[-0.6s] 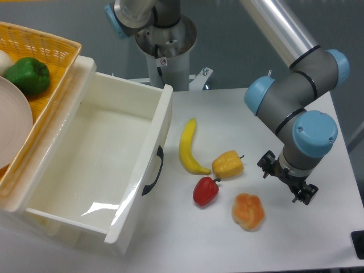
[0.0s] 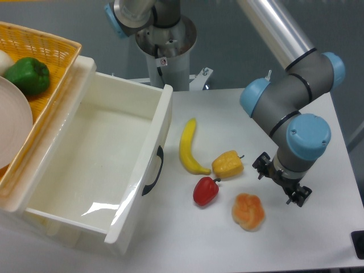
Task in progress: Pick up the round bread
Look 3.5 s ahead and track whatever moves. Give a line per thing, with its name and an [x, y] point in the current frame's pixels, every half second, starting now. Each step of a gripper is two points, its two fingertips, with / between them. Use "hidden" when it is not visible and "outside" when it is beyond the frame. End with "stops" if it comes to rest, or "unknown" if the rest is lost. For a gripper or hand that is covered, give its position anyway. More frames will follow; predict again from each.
round orange bread roll: [248, 212] [248, 212] [248, 212] [248, 212] [248, 212] [253, 212] [261, 211] [271, 201]
gripper: [289, 200]/[263, 178] [283, 203]/[257, 181] [274, 215]/[247, 196] [271, 213]/[244, 197] [265, 209]/[243, 195] [258, 202]/[257, 202] [267, 203]/[267, 203] [280, 189]/[280, 189]

